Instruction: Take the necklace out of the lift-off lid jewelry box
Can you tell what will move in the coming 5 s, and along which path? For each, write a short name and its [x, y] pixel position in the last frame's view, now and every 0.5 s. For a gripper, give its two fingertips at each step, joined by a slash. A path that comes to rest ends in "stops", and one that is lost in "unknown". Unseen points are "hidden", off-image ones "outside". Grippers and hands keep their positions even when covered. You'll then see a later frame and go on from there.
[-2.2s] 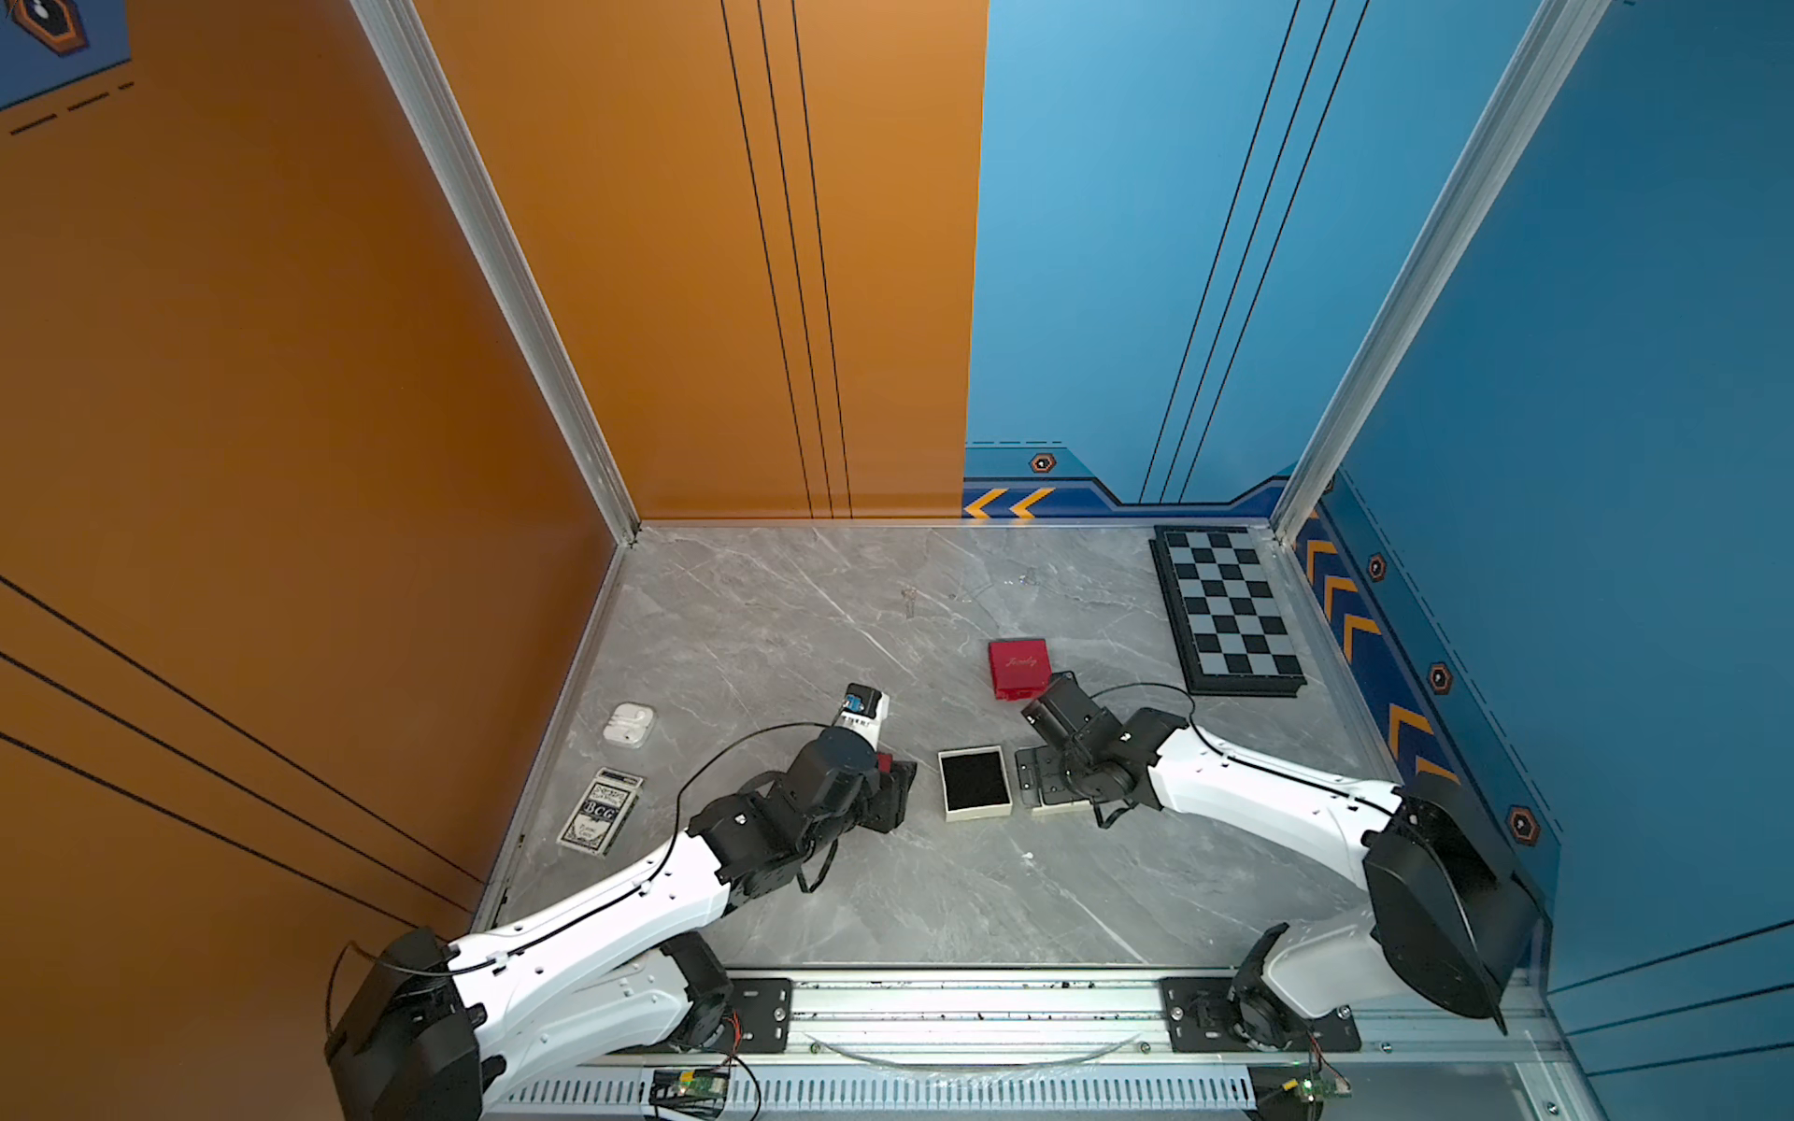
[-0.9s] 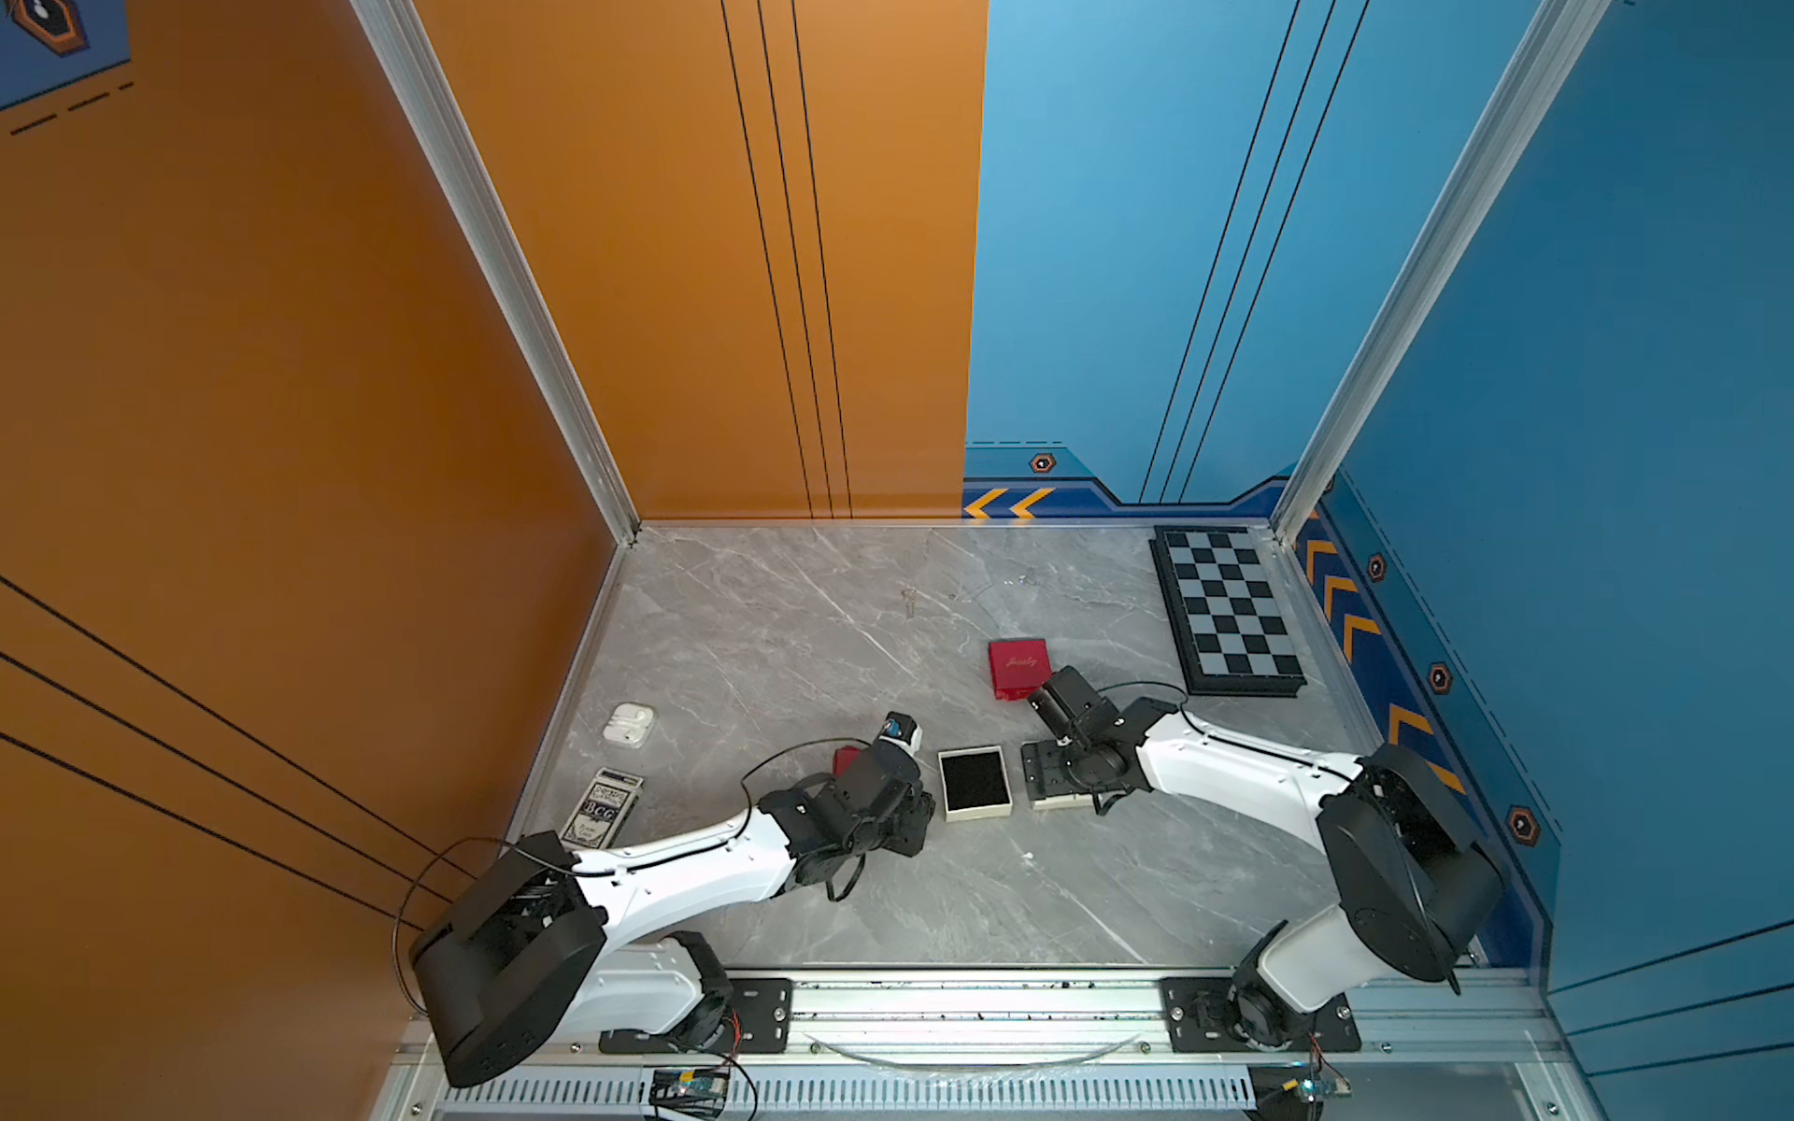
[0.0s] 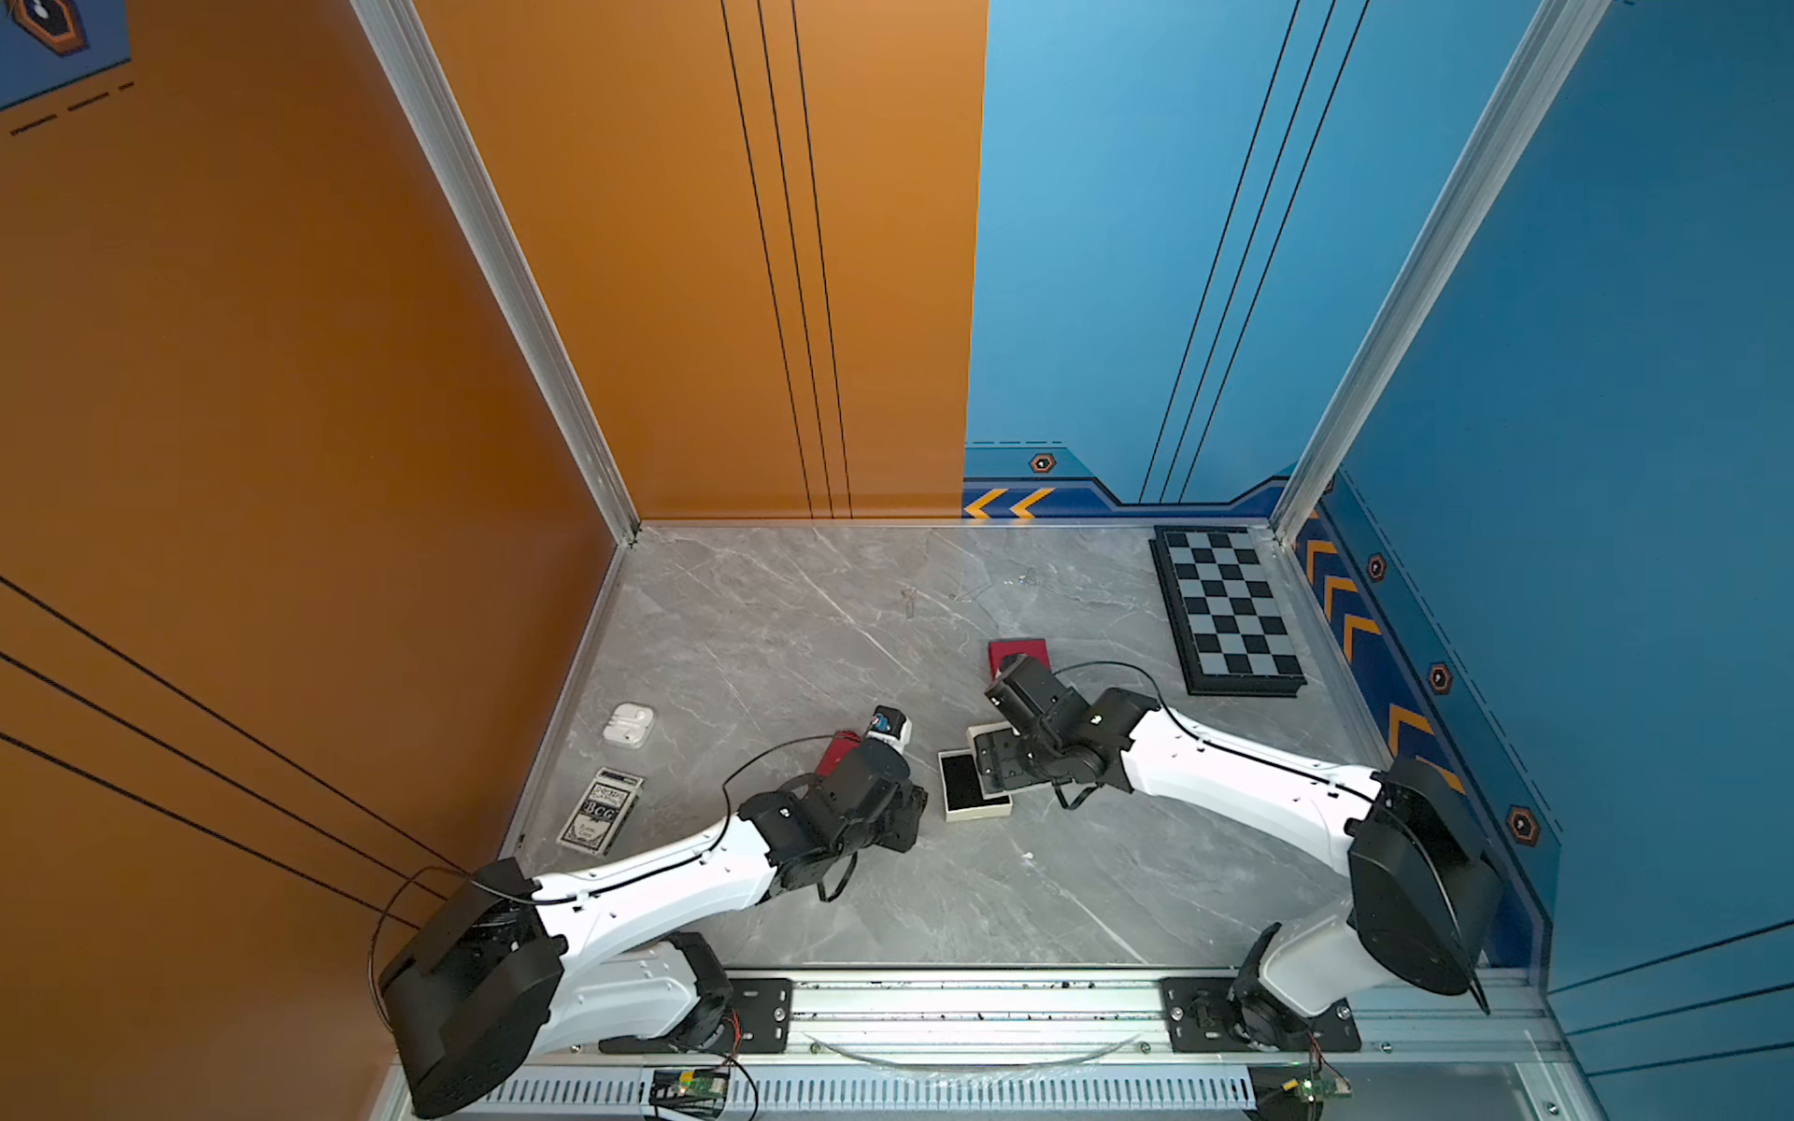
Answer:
cream box lid: [1004, 757] [973, 768] stops
robot's right gripper: [981, 764]/[1039, 752] [948, 769]/[1006, 757] [946, 772]/[1006, 761] stops

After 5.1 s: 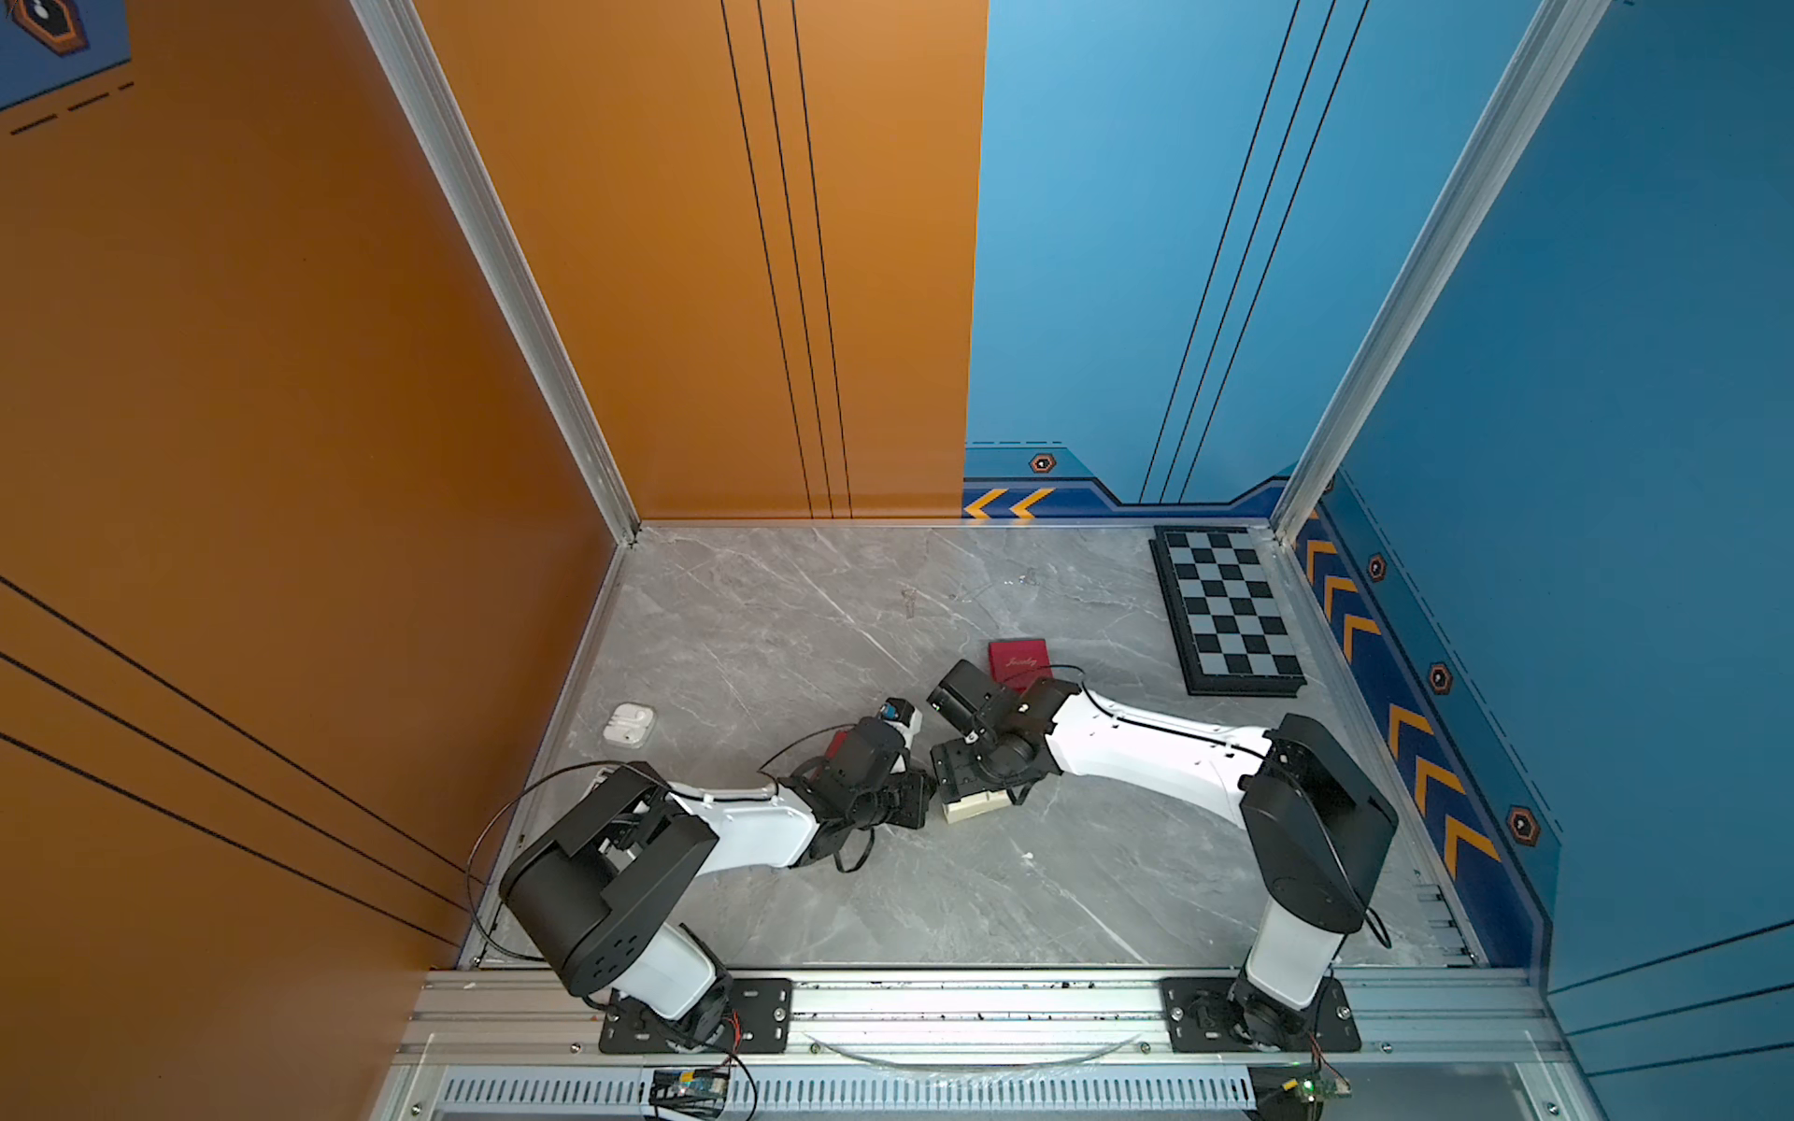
cream box lid: [970, 779] [974, 779] [975, 780] [973, 782] [975, 775] [1005, 744] [1028, 733] stops
cream box base with black lining: [973, 785] [977, 785] [976, 786] [973, 787] [975, 781] [1005, 750] [1028, 738] [1039, 737] hidden hidden hidden
robot's left gripper: [927, 785]/[937, 788] [928, 786]/[941, 788] [923, 783]/[941, 787] [909, 757]/[930, 762] [867, 760]/[894, 764] [851, 763]/[880, 766] [844, 762]/[874, 764] [826, 764]/[860, 766] [797, 761]/[834, 758] stops
robot's right gripper: [942, 784]/[998, 770] [945, 788]/[1000, 776] [945, 786]/[1001, 776] [945, 789]/[1002, 777] [948, 784]/[1006, 775] [988, 746]/[1045, 744] [1001, 735]/[1061, 733] [1011, 724]/[1080, 721] [962, 740]/[1026, 728] [896, 792]/[948, 779] [868, 792]/[916, 780]

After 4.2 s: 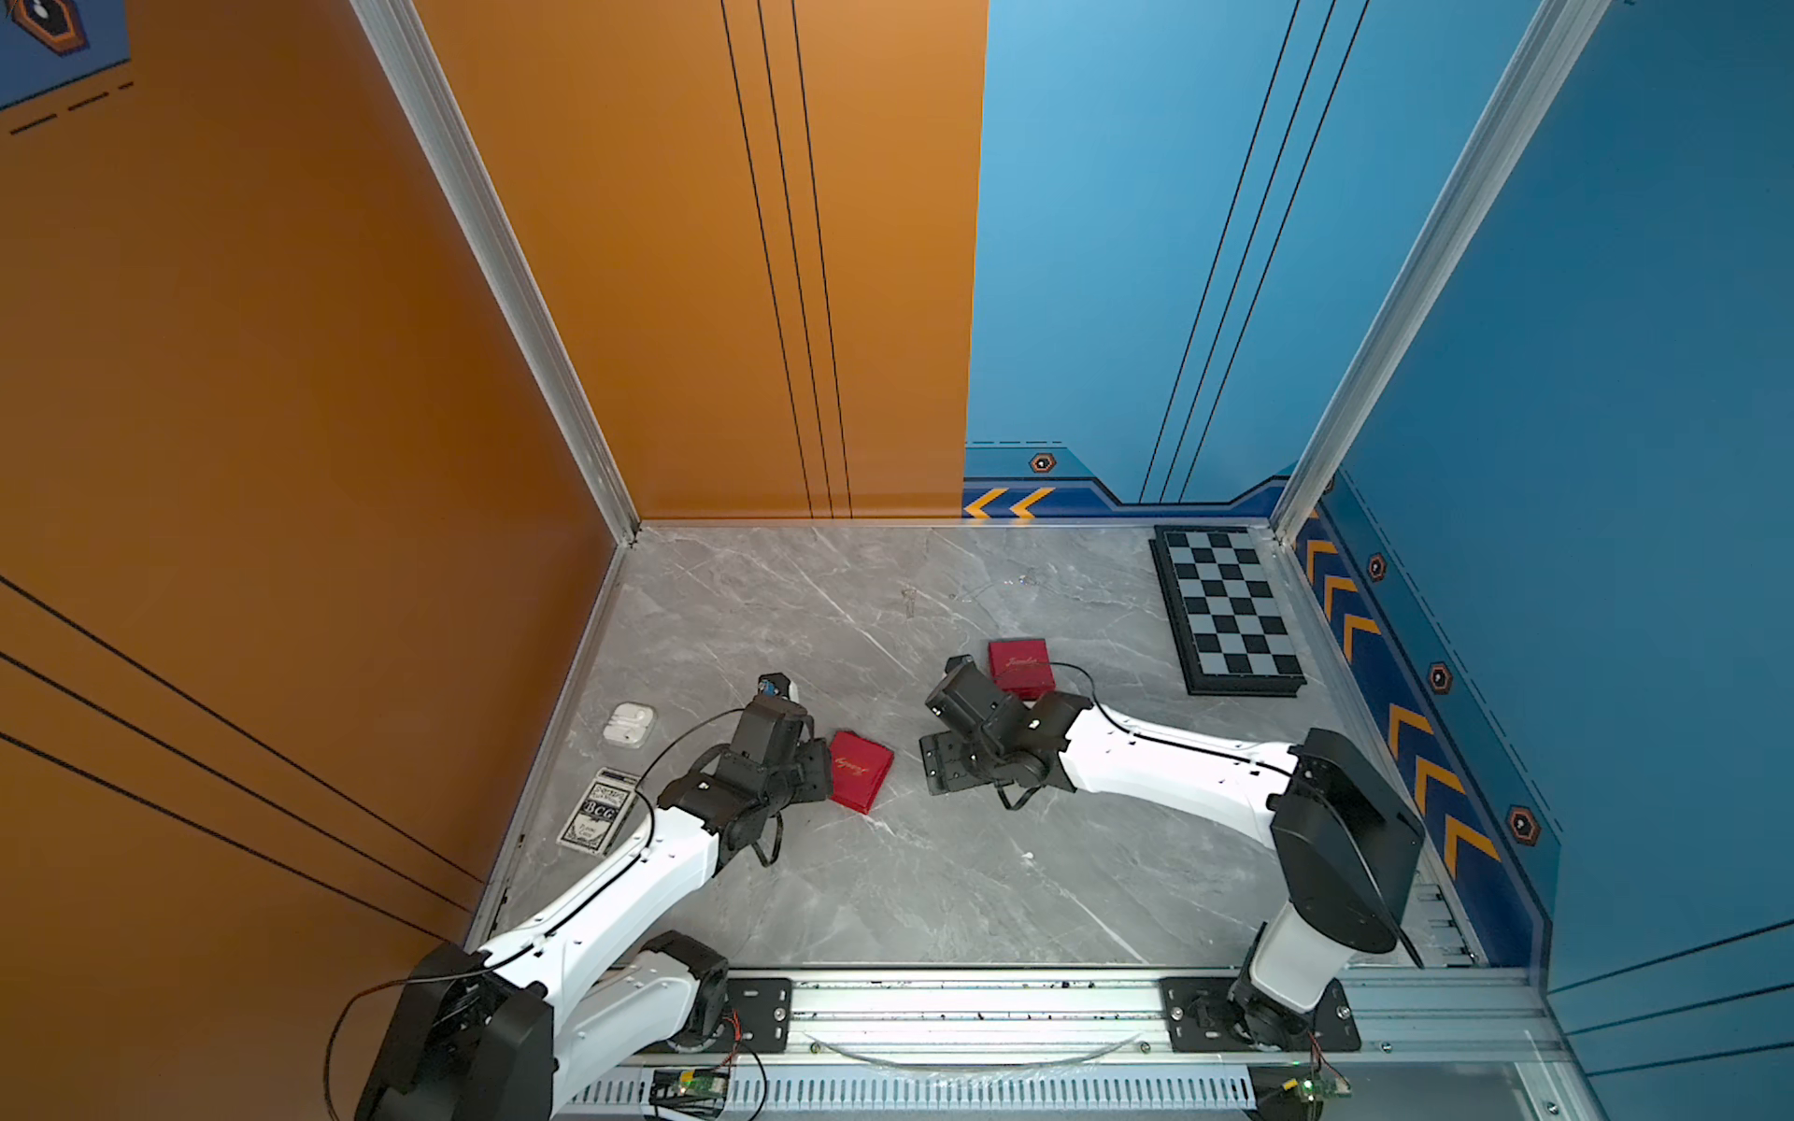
red box lid: [858, 771] [858, 771] [858, 771] [887, 775] [916, 782] stops
red box base: [858, 776] [858, 776] [858, 776] [887, 781] [916, 788] stops
robot's left gripper: [792, 759]/[828, 756] [805, 764]/[836, 759] [814, 771]/[840, 767] [850, 781]/[873, 779] [887, 792]/[909, 793] [892, 804]/[917, 806] [882, 801]/[914, 803] [846, 785]/[882, 786] [804, 762]/[840, 756] stops
robot's right gripper: [927, 765]/[983, 753] [876, 794]/[926, 781] [867, 791]/[914, 780] [884, 787]/[930, 778] [911, 791]/[954, 782] [919, 798]/[961, 788] [912, 783]/[954, 774] [904, 774]/[949, 764] [903, 783]/[962, 761] [887, 799]/[950, 771] [886, 804]/[949, 775]

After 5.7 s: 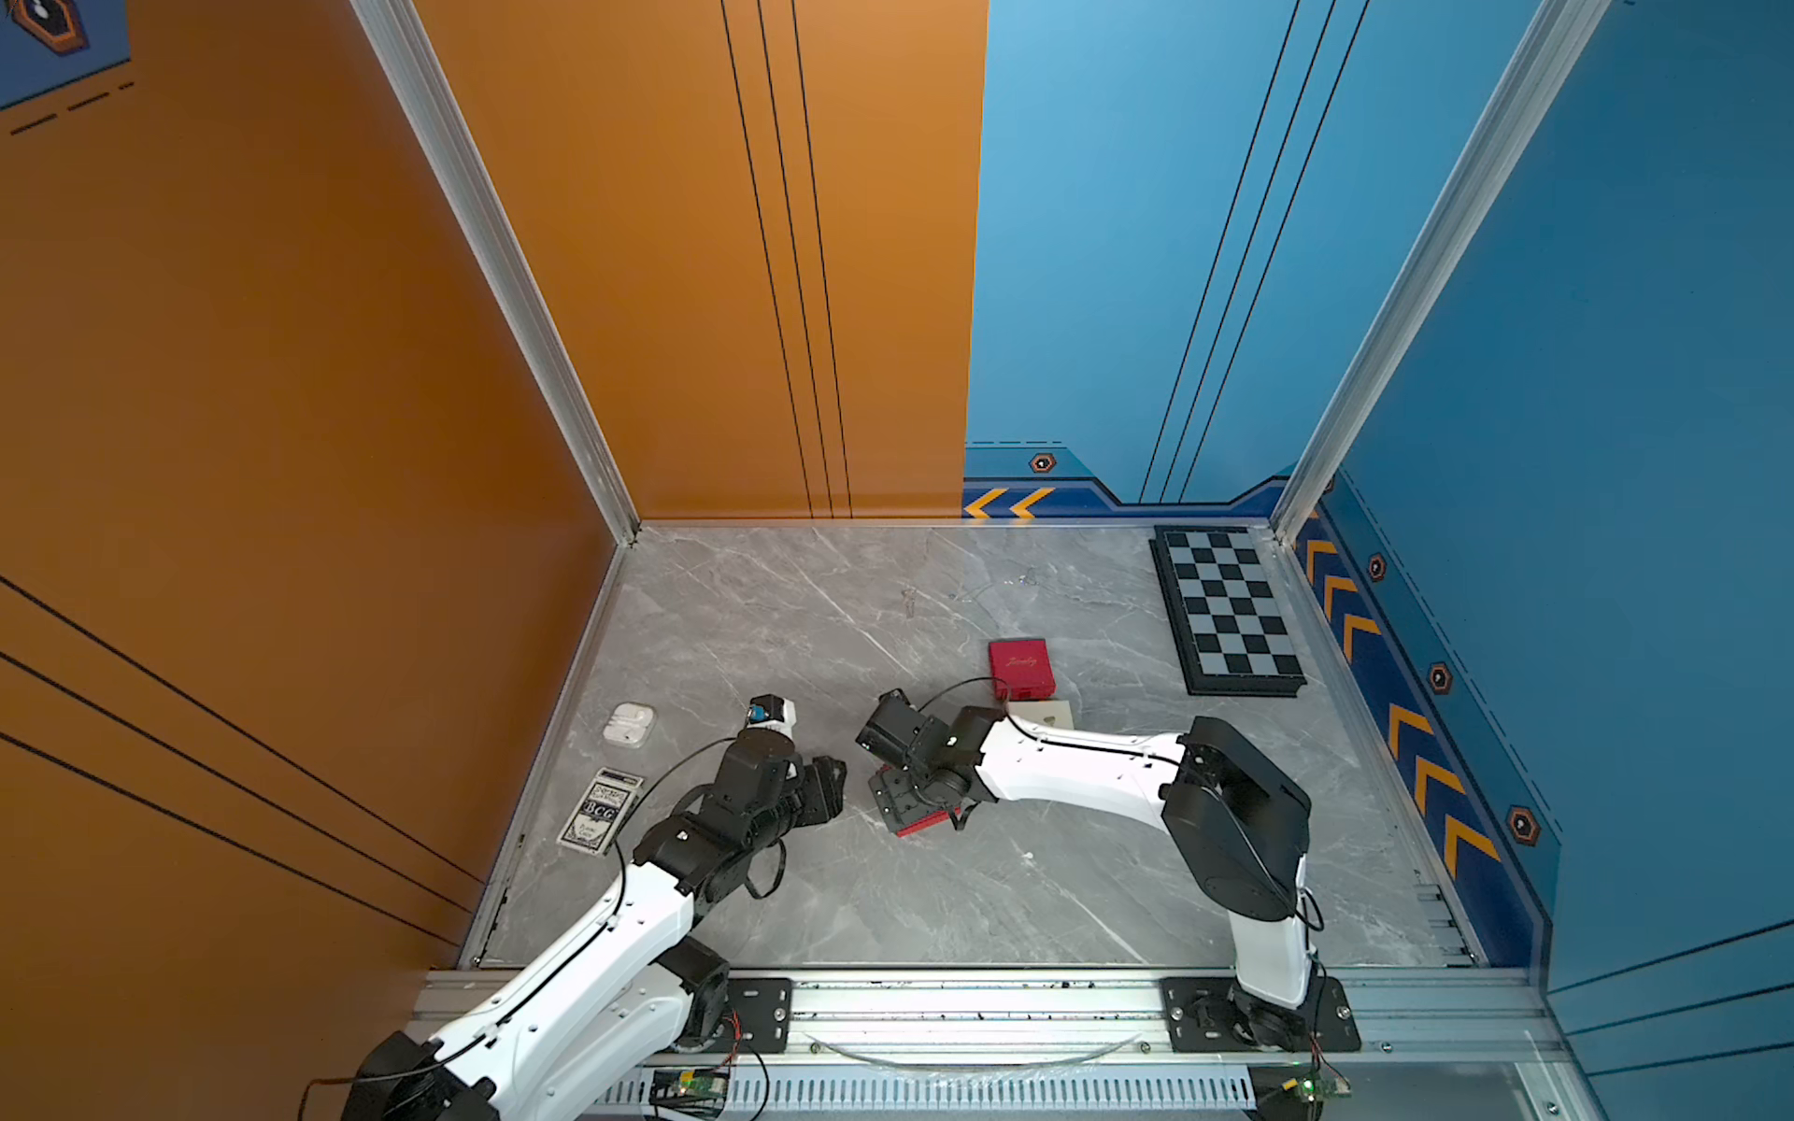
red box lid: [917, 796] [922, 793] [952, 774] [971, 777] [975, 791] stops
red box base: [917, 802] [922, 799] [952, 780] [971, 783] [975, 797] [972, 807] stops
robot's left gripper: [804, 775]/[844, 768] [809, 768]/[850, 763] [835, 771]/[878, 771] [880, 787]/[924, 814] [915, 799]/[957, 860] [925, 808]/[966, 880] [921, 799]/[964, 870] stops
robot's right gripper: [888, 803]/[942, 777] [894, 799]/[947, 775] [927, 781]/[979, 762] [948, 786]/[998, 766] [951, 797]/[1000, 774] [946, 808]/[994, 782] [945, 818]/[992, 791] [943, 823]/[989, 795] [941, 826]/[988, 797] [941, 827]/[987, 798] [948, 809]/[992, 787]

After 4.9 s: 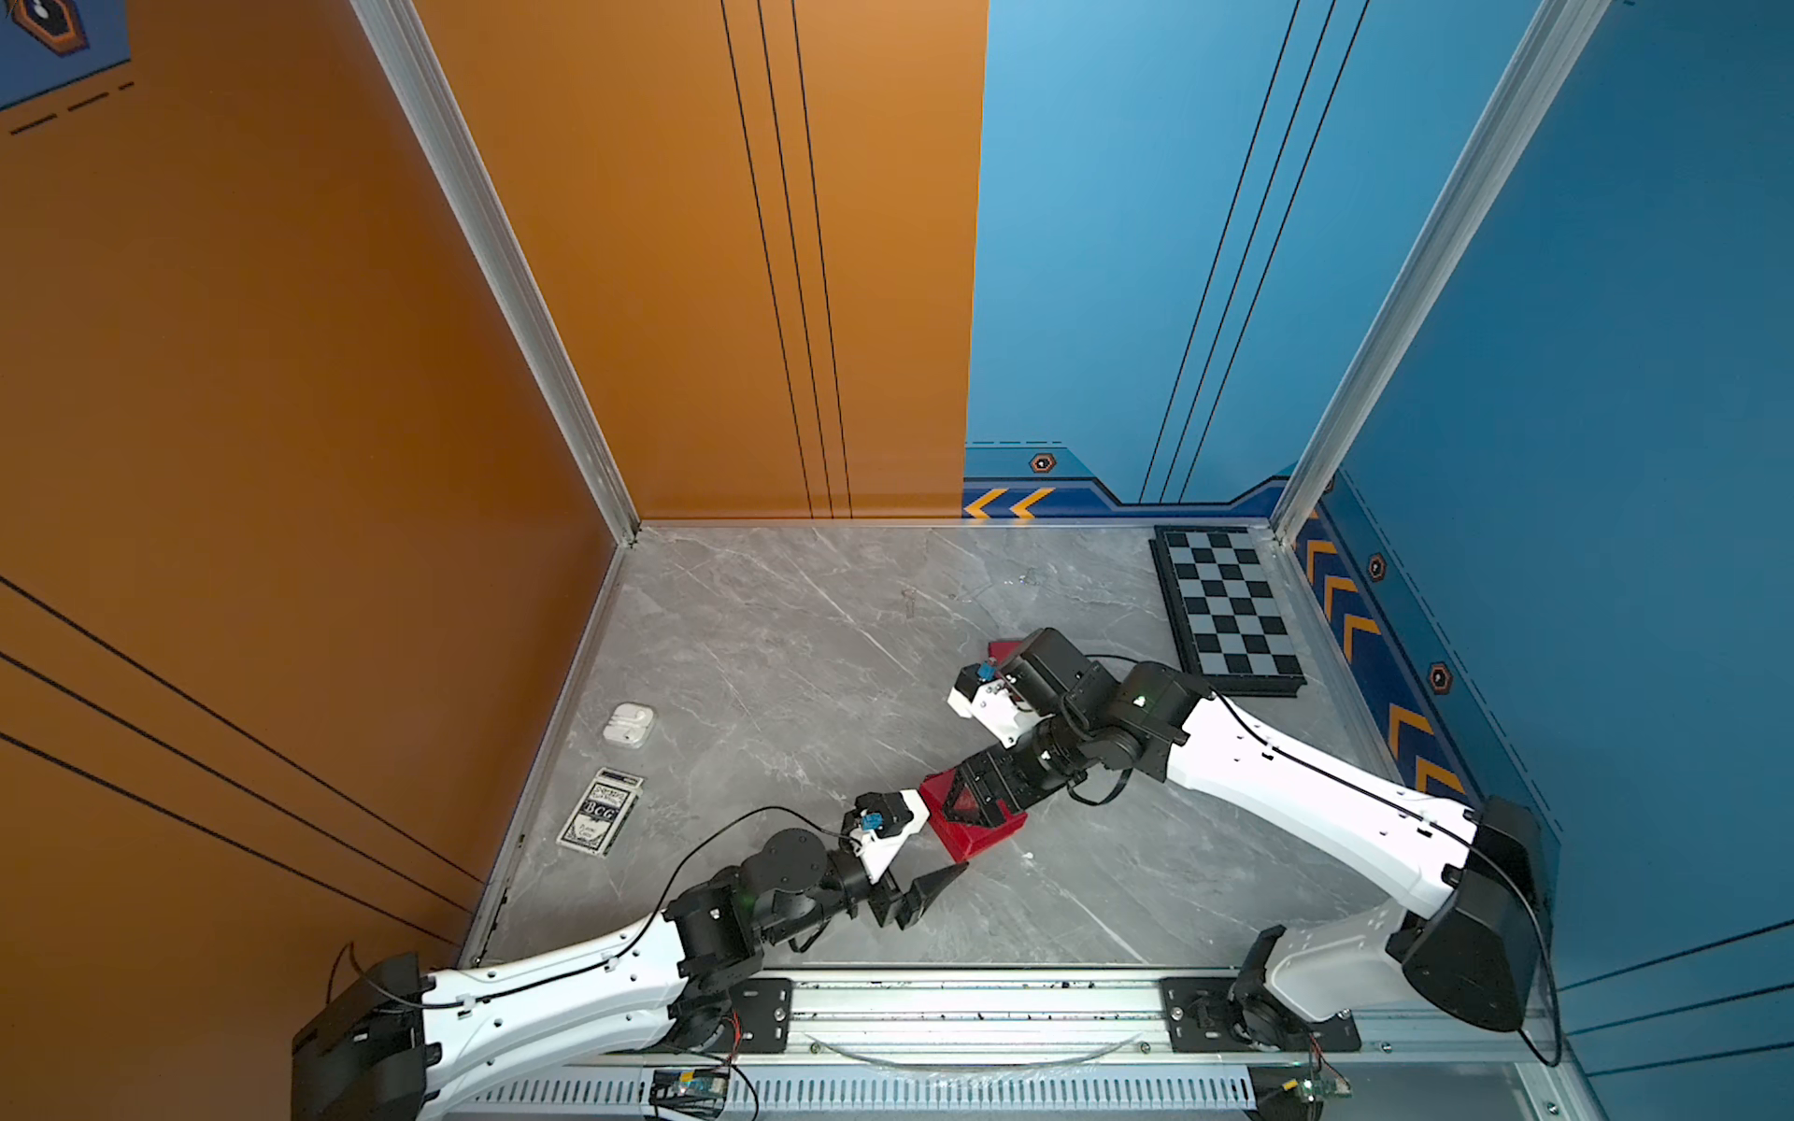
red box lid: [973, 807] [976, 788] [989, 768] [1061, 782] [1063, 812] [1054, 820] stops
robot's right gripper: [946, 815]/[991, 790] [952, 795]/[994, 778] [962, 770]/[1005, 757] [1036, 776]/[1090, 770] [1035, 817]/[1093, 809] [1020, 820]/[1084, 810] [1024, 762]/[1063, 755] [995, 775]/[1020, 767] [987, 792]/[1003, 786] [987, 793]/[987, 793] [984, 790]/[984, 790]

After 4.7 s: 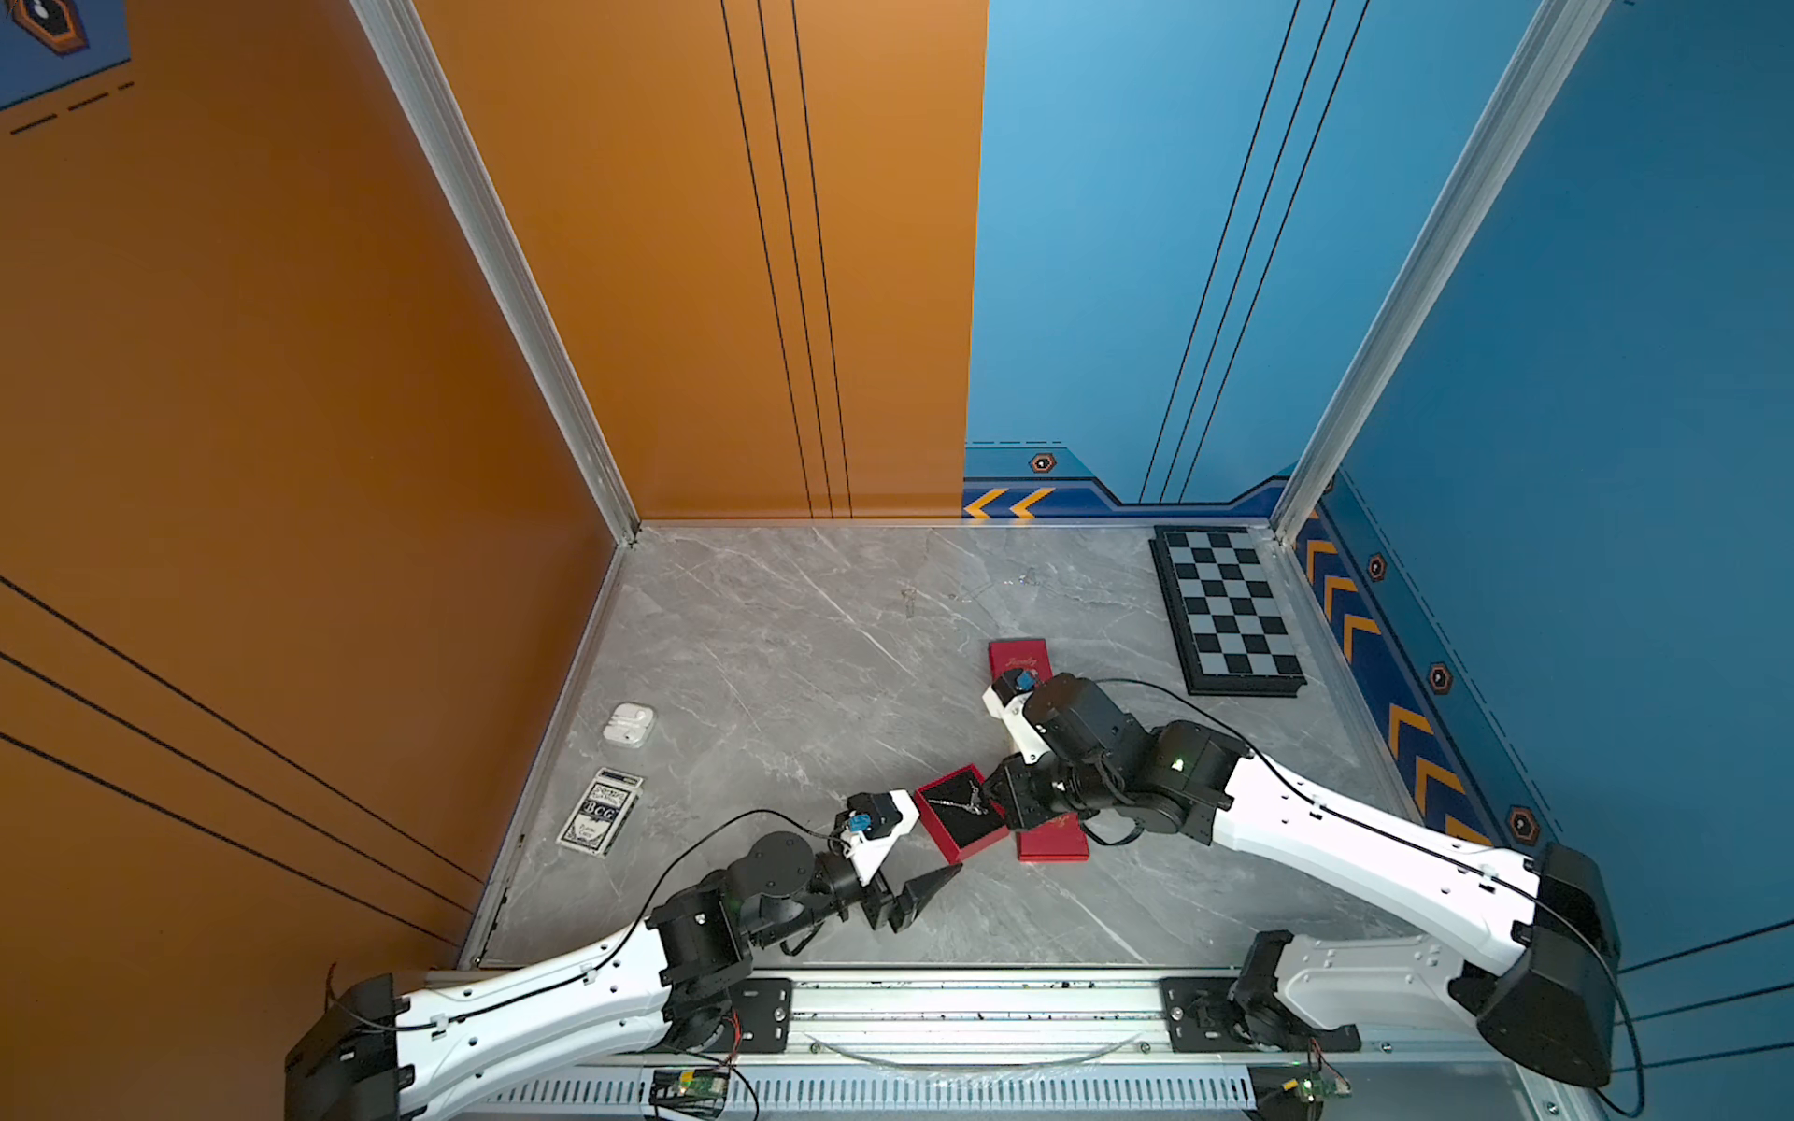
red box base: [964, 813] [962, 809] [968, 780] [945, 775] [928, 785] stops
black insert with necklace: [964, 810] [962, 804] [968, 776] [945, 772] [928, 782] [925, 785] [925, 785] [925, 785] [924, 784] [923, 779] [925, 767]
robot's left gripper: [924, 804]/[959, 866] [912, 792]/[958, 863] [903, 791]/[952, 854] [848, 774]/[914, 805] [804, 774]/[872, 781] [804, 779]/[871, 786] [799, 789]/[866, 796] [794, 793]/[862, 799] [795, 794]/[862, 800] [799, 797]/[862, 802] [821, 791]/[872, 798]
robot's right gripper: [985, 791]/[986, 791] [984, 789]/[984, 789] [997, 762]/[997, 762] [975, 758]/[975, 758] [953, 779]/[953, 778] [939, 764]/[954, 763] [905, 772]/[926, 763] [907, 782]/[932, 769] [906, 788]/[934, 772] [911, 784]/[917, 781] [916, 758]/[919, 757]

